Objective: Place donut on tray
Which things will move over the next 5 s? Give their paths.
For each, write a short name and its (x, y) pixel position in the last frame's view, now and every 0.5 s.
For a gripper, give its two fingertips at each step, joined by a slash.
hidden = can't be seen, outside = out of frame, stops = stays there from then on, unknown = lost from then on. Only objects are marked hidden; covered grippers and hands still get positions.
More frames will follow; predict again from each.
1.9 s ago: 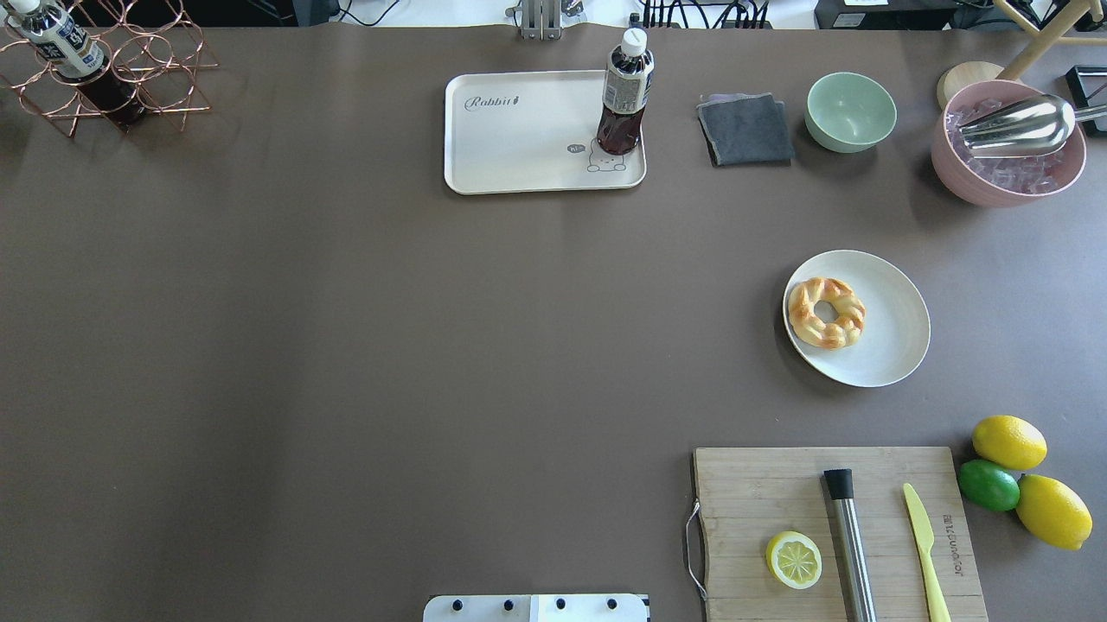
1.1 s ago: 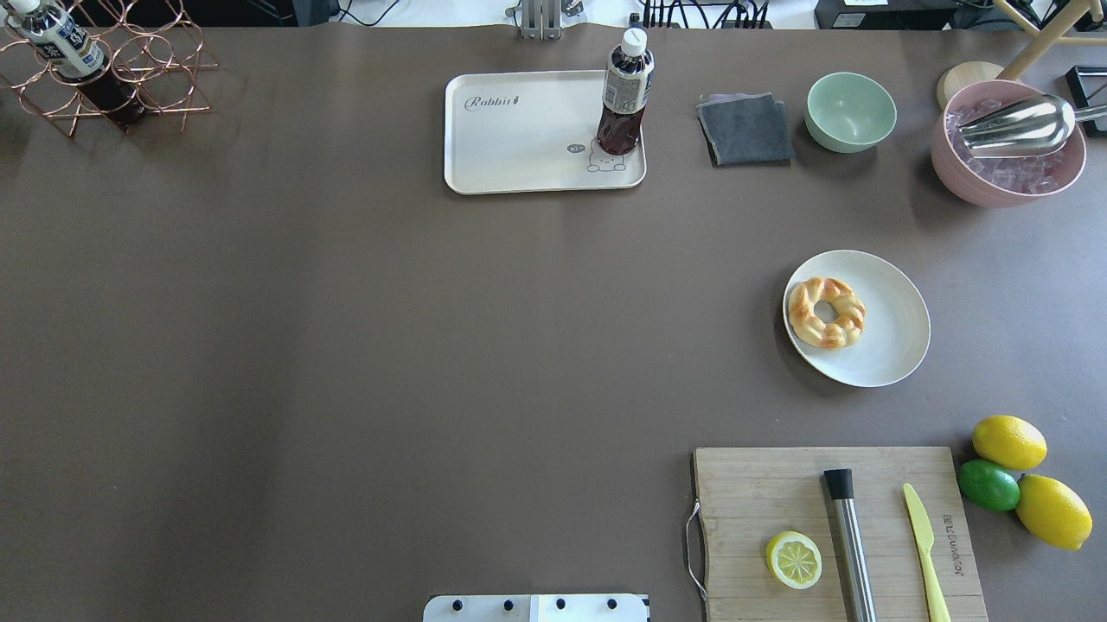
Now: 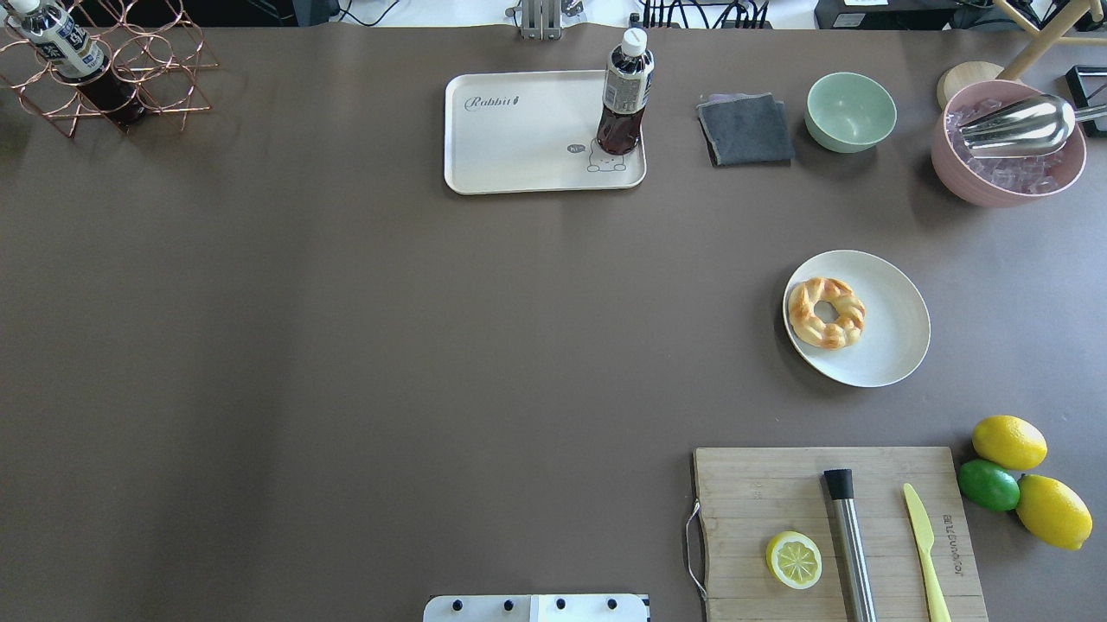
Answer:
white round plate: (856, 318) (856, 318) (856, 318) (856, 318) (856, 318) (856, 318) (856, 318) (856, 318) (844, 312) (796, 285) (714, 267)
golden twisted donut: (827, 313) (827, 313) (827, 313) (827, 313) (827, 313) (827, 313) (827, 313) (827, 313) (815, 306) (767, 278) (687, 258)
robot's right gripper: outside outside outside outside (1052, 266)/outside (940, 292)/(997, 292) (911, 301)/(962, 302) (902, 307)/(942, 308) (914, 309)/(919, 309) (861, 281)/(864, 281) (757, 268)/(760, 269)

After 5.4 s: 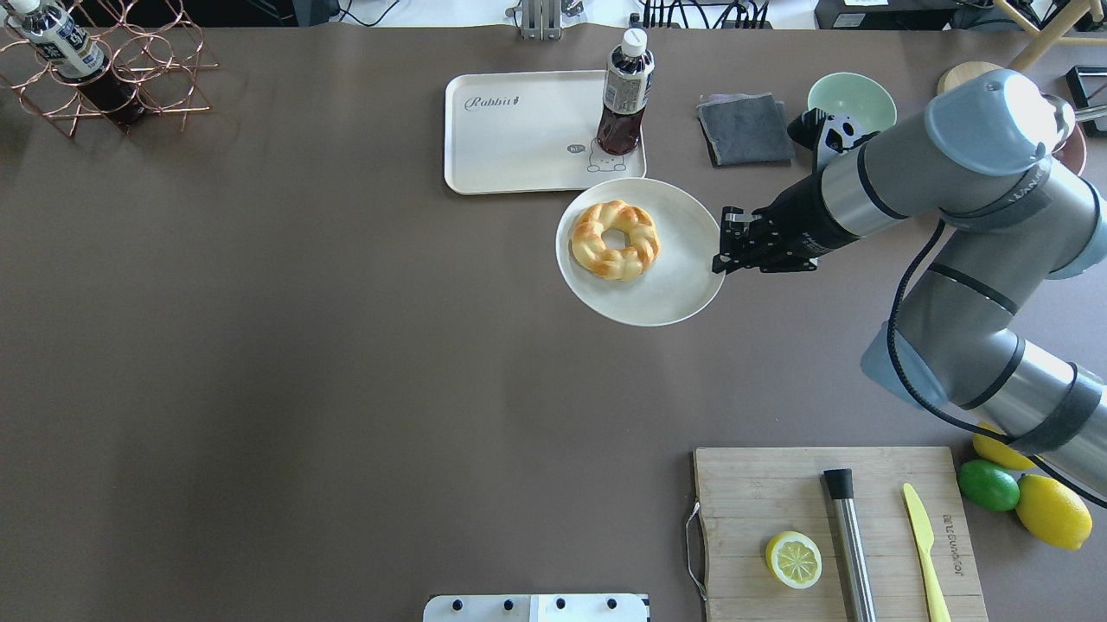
white round plate: (640, 252) (607, 257) (573, 262) (559, 267) (553, 272) (547, 275) (544, 275) (539, 277) (536, 277) (526, 248) (513, 201)
golden twisted donut: (616, 240) (583, 245) (549, 250) (534, 254) (529, 258) (524, 261) (520, 261) (514, 264) (511, 264) (503, 237) (491, 193)
robot's left gripper: outside (123, 261)/(186, 254) (308, 292)/(373, 268) (400, 309)/(465, 285) (412, 306)/(476, 282) (419, 306)/(477, 284) (434, 312)/(478, 293) (453, 308)/(466, 302) (460, 305)/(461, 304) (456, 292)/(457, 291) (449, 220)/(450, 219)
robot's right gripper: (688, 272)/(690, 273) (644, 283)/(646, 284) (638, 284)/(641, 285) (636, 286)/(639, 287) (632, 291)/(635, 292) (626, 294)/(628, 295) (621, 295)/(623, 296) (616, 294)/(619, 295) (613, 295)/(617, 297) (608, 278)/(654, 296) (674, 264)/(737, 288)

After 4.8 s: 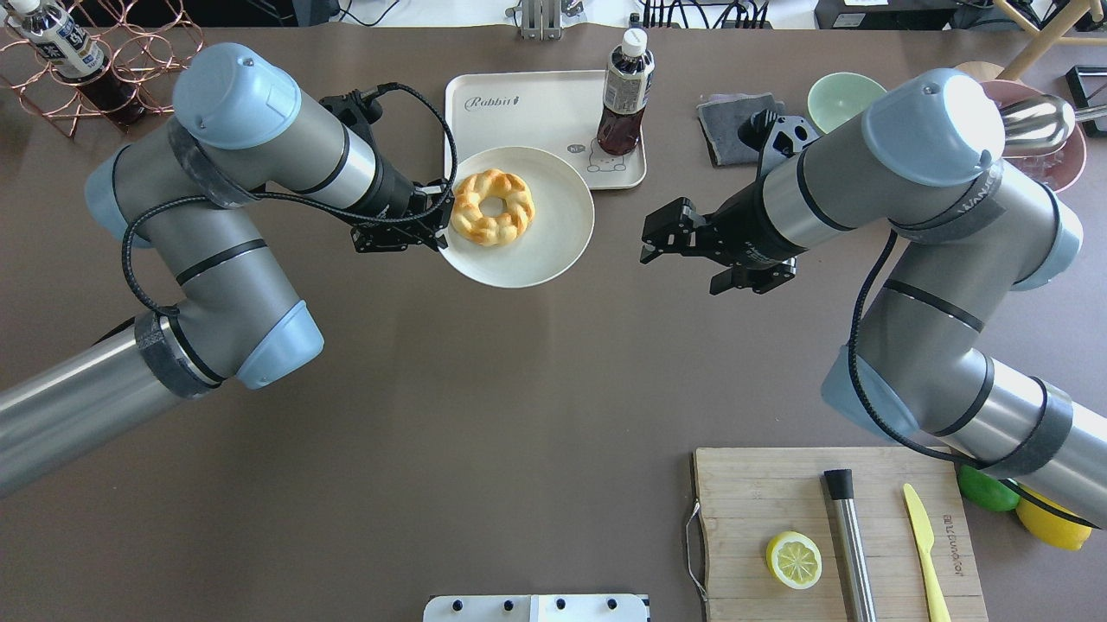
white round plate: (515, 216) (511, 182) (513, 134) (510, 117) stops
golden twisted donut: (493, 207) (488, 175) (494, 130) (493, 116) stops
robot's left gripper: (450, 251)/(451, 251) (457, 187)/(459, 186) (470, 156)/(471, 155) (470, 153)/(472, 152) (459, 162)/(494, 135) (381, 177)/(424, 152) (203, 177)/(256, 173) (2, 179)/(58, 196) outside outside outside
robot's right gripper: (638, 264)/(700, 289) (738, 274)/(802, 293) (835, 281)/(899, 291) (864, 276)/(928, 287) (877, 273)/(941, 283) (945, 256)/(1008, 260) (1061, 235)/outside outside outside outside outside

